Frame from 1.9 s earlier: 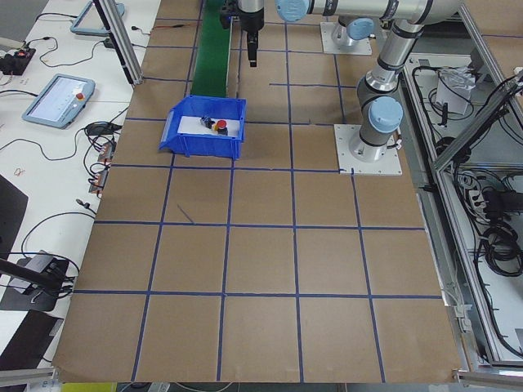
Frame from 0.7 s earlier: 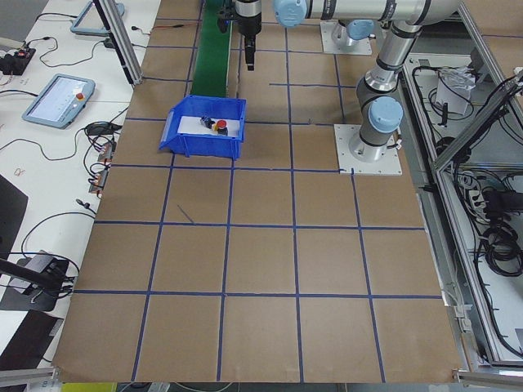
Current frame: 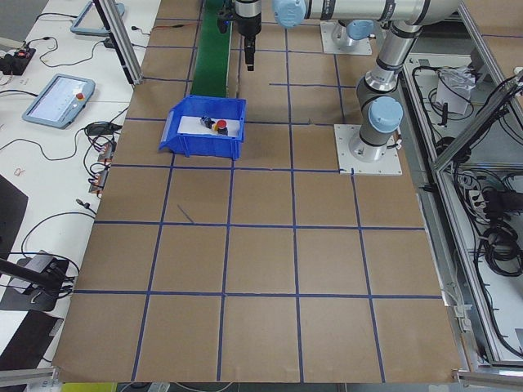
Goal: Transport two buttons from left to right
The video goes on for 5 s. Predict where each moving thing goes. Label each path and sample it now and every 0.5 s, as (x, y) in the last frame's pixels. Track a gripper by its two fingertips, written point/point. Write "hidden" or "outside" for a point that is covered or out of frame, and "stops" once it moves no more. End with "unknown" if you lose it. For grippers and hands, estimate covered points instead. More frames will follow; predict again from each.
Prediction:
red push button: (221, 127) (221, 127) (221, 127) (221, 127) (221, 127) (221, 127) (222, 123) (223, 117) (226, 102) (228, 80) (217, 79)
robot's left gripper: (249, 72)/(250, 56) (232, 86)/(234, 70) (223, 109)/(225, 92) (224, 123)/(226, 105) (222, 128)/(223, 111) (222, 133)/(222, 117) (225, 128)/(226, 121) (225, 120)/(226, 112) (228, 96)/(229, 89) (232, 75)/(232, 67) (222, 76)/(221, 68)

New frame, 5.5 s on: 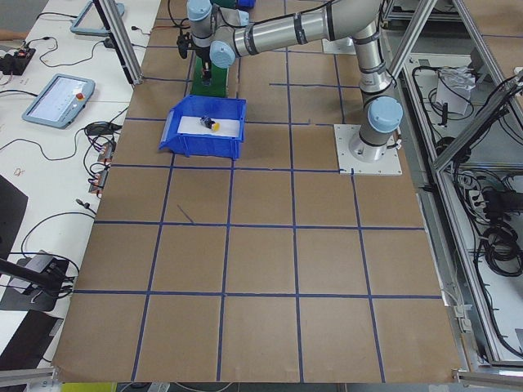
robot's left gripper: (209, 78)/(208, 70) (210, 80)/(209, 73) (212, 84)/(210, 72) (212, 81)/(209, 65) (220, 79)/(218, 63) (235, 78)/(235, 63) (243, 87)/(244, 72) (228, 94)/(233, 79) (216, 104)/(225, 88) (208, 114)/(220, 98) (203, 123)/(216, 108)

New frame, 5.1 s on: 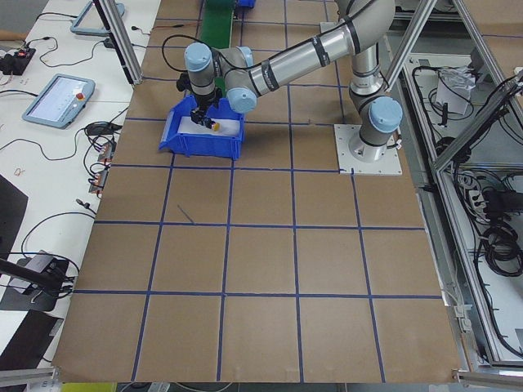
red push button: hidden hidden (210, 60) (210, 58) (211, 56) (211, 54) (211, 52) (211, 51) (212, 50) (212, 48) hidden
yellow push button: (210, 123) (210, 123) (210, 124) (209, 125) (208, 127) (207, 124) (207, 122) (211, 111) (216, 97) (222, 82) (221, 79)
robot's left gripper: (203, 124)/(216, 109) (204, 130)/(217, 115) (210, 134)/(221, 118) (208, 134)/(218, 120) (208, 133)/(215, 123) (209, 128)/(213, 122) (208, 126)/(212, 120) (210, 125)/(214, 119) (220, 113)/(223, 107) (226, 88)/(227, 82) (226, 78)/(226, 72)
robot's right gripper: outside outside outside outside outside outside outside (250, 0)/outside outside (232, 8)/outside (224, 29)/(222, 19)

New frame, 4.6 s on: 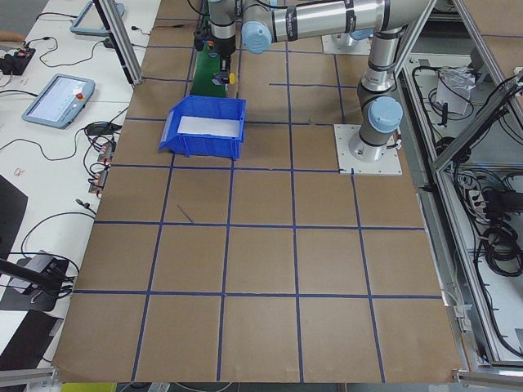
yellow push button: (224, 78) (220, 79) (216, 79) (213, 81) (210, 85) (207, 90) (207, 90) (207, 88) (208, 86) stops
robot's left gripper: (227, 84)/(228, 78) (225, 77)/(226, 71) (222, 79)/(222, 73) (213, 87)/(214, 82) (209, 91)/(208, 86) (210, 93)/(210, 86) (213, 91)/(211, 76) (224, 79)/(222, 64) (242, 75)/(242, 60) (247, 71)/(249, 56) (244, 72)/(247, 56)
robot's right gripper: (229, 13)/(227, 3) (223, 33)/(221, 23) (220, 41)/(218, 31) (218, 44)/(216, 34) (213, 39)/(212, 33) (210, 11)/(210, 7) outside outside outside outside outside

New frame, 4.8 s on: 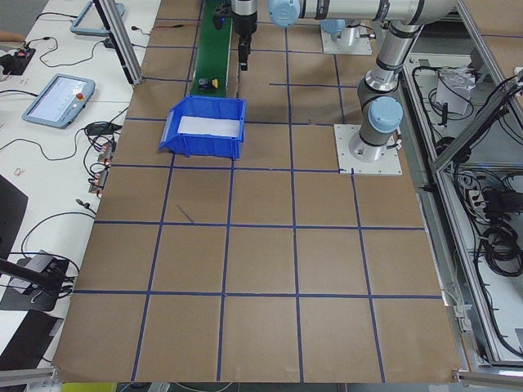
yellow push button: (208, 83) (208, 81) (209, 79) (209, 77) (210, 75) (210, 72) (210, 70) (210, 68) (211, 67) stops
robot's left gripper: (245, 71)/(247, 55) (244, 73)/(246, 56) (244, 72)/(247, 56) (246, 69)/(249, 54) (255, 60)/(257, 44) (254, 65)/(256, 49) (255, 66)/(256, 49) (252, 67)/(254, 50) stops
robot's right gripper: outside outside outside outside outside outside outside outside outside (243, 1)/outside (240, 11)/outside

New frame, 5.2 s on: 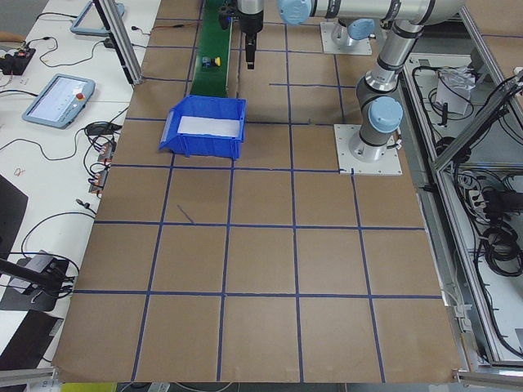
robot's right gripper: (238, 15)/(235, 4) (221, 29)/(219, 17) (214, 44)/(213, 33) (212, 51)/(211, 40) (211, 56)/(211, 45) (211, 58)/(211, 48) (210, 48)/(210, 43) outside outside outside outside

